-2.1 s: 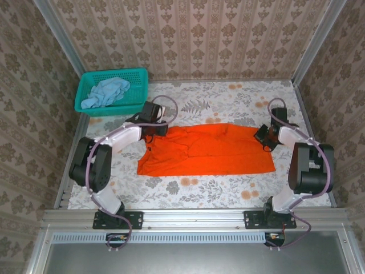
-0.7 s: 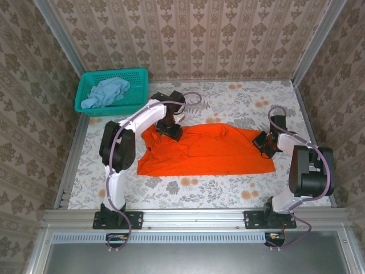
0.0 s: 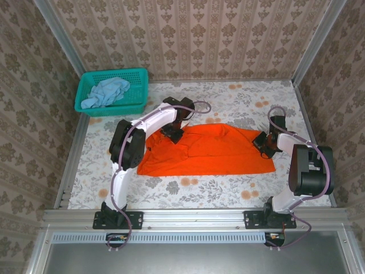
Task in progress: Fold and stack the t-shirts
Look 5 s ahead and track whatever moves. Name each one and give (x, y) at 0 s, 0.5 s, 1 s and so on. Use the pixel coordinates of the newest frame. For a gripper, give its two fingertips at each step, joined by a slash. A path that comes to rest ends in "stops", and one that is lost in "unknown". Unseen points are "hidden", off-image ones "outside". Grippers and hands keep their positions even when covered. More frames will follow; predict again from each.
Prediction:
orange t-shirt: (205, 151) (205, 151) (205, 151) (204, 145) (204, 142) (204, 140) (204, 140) (206, 144) stops
robot's left gripper: (167, 137)/(172, 141) (165, 137)/(170, 142) (168, 139)/(168, 139) (163, 104)/(163, 104) (166, 85)/(166, 85) (166, 88)/(166, 89) (168, 94)/(168, 94) (163, 112)/(163, 112) (158, 116)/(158, 116) (164, 98)/(164, 98) (160, 109)/(160, 109)
robot's right gripper: (256, 147)/(256, 147) (256, 146)/(256, 147) (256, 145)/(256, 145) (258, 124)/(259, 124) (266, 112)/(266, 113) (265, 113)/(266, 114) (265, 120)/(265, 121) (270, 131)/(270, 131) (270, 124)/(270, 124) (264, 105)/(264, 105) (262, 121)/(262, 121)

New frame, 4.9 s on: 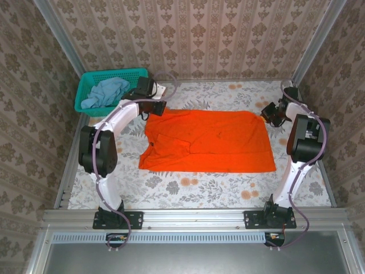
orange t-shirt: (207, 142) (207, 144) (207, 147) (207, 148) (208, 148) (213, 146) (217, 144) stops
robot's left gripper: (162, 108)/(162, 108) (155, 113)/(155, 113) (152, 129)/(152, 129) (138, 113)/(151, 116) (162, 121)/(171, 122) (151, 128)/(159, 129) (151, 127)/(161, 127) (161, 112)/(171, 110) (163, 122)/(169, 121) (161, 125)/(167, 125) (161, 125)/(164, 125)
robot's right gripper: (262, 117)/(262, 117) (268, 122)/(268, 122) (268, 136)/(268, 137) (276, 135)/(278, 141) (249, 131)/(252, 134) (259, 130)/(261, 133) (258, 123)/(263, 132) (206, 112)/(212, 116) (188, 123)/(193, 126) (186, 129)/(190, 131) (186, 132)/(187, 133)

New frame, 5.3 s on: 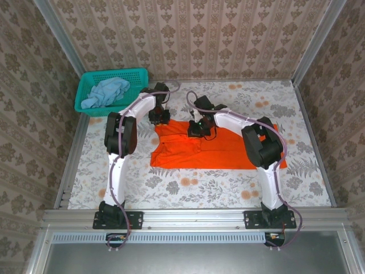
robot's left gripper: (161, 125)/(164, 125) (161, 125)/(164, 125) (162, 125)/(166, 125) (161, 125)/(164, 125) (157, 122)/(162, 122) (157, 118)/(165, 117) (158, 125)/(161, 124) (155, 126)/(156, 126) (149, 124)/(157, 123) (169, 118)/(175, 118) (170, 134)/(176, 133)
robot's right gripper: (189, 137)/(190, 137) (192, 147)/(196, 147) (193, 142)/(198, 141) (189, 142)/(191, 142) (206, 128)/(211, 131) (256, 128)/(259, 131) (265, 130)/(267, 133) (268, 130)/(271, 134) (269, 126)/(273, 134) (260, 122)/(266, 129) (249, 136)/(256, 142)

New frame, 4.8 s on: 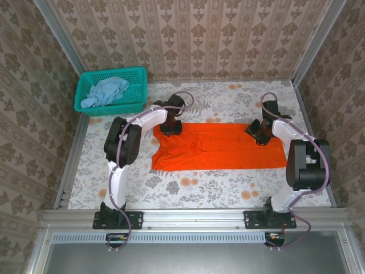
orange t-shirt: (218, 146) (218, 143) (228, 133) (229, 133) (226, 133) (218, 135) (213, 137) (206, 141) (199, 144) stops
robot's left gripper: (171, 134)/(176, 134) (175, 125)/(180, 125) (197, 99)/(203, 98) (201, 92)/(215, 88) (171, 107)/(186, 104) (160, 118)/(174, 115) (173, 117)/(184, 115) (180, 111)/(190, 107) (182, 102)/(193, 98) (163, 97)/(178, 94) (177, 101)/(181, 100)
robot's right gripper: (248, 133)/(254, 139) (251, 135)/(258, 141) (237, 137)/(245, 142) (232, 154)/(238, 159) (226, 150)/(231, 155) (191, 143)/(196, 149) (184, 146)/(188, 153) (179, 151)/(184, 159) (169, 150)/(176, 160) (196, 119)/(202, 128) (214, 110)/(215, 112)

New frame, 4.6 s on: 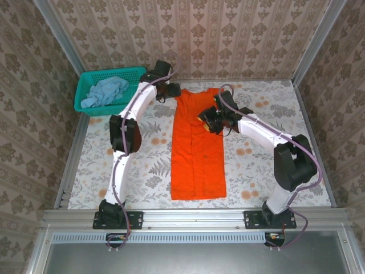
orange t-shirt: (198, 145) (198, 144) (197, 143) (198, 142) (198, 140) (198, 140) (198, 140) (199, 139) (200, 134) (202, 130) (202, 121)
robot's left gripper: (165, 97)/(177, 95) (178, 100)/(182, 100) (176, 101)/(180, 101) (168, 95)/(181, 90) (164, 100)/(178, 98) (166, 174)/(176, 172) (169, 190)/(177, 189) (171, 191)/(173, 191) (172, 191)/(172, 191) (183, 159)/(183, 159) (179, 125)/(179, 125)
robot's right gripper: (200, 119)/(205, 125) (214, 107)/(215, 108) (210, 101)/(211, 102) (210, 89)/(216, 96) (224, 97)/(234, 106) (219, 174)/(228, 178) (217, 183)/(224, 185) (219, 186)/(220, 186) (224, 190)/(225, 190) (224, 160)/(224, 160) (224, 127)/(224, 127)

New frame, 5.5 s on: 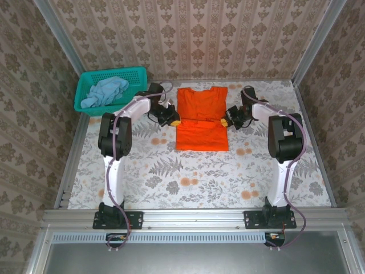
orange t-shirt: (202, 120) (202, 120) (202, 121) (198, 128) (198, 136) stops
robot's left gripper: (179, 123)/(180, 123) (170, 116)/(176, 109) (193, 139)/(197, 137) (183, 159)/(187, 159) (177, 159)/(183, 158) (186, 146)/(193, 144) (182, 133)/(190, 129) (163, 143)/(174, 137) (170, 173)/(176, 168) (175, 173)/(179, 170) (175, 170)/(177, 169)
robot's right gripper: (222, 122)/(222, 123) (227, 114)/(229, 123) (222, 138)/(223, 140) (222, 155)/(222, 156) (225, 155)/(225, 156) (218, 138)/(218, 138) (221, 135)/(222, 138) (228, 142)/(234, 149) (224, 166)/(231, 171) (226, 165)/(232, 169) (227, 165)/(231, 167)

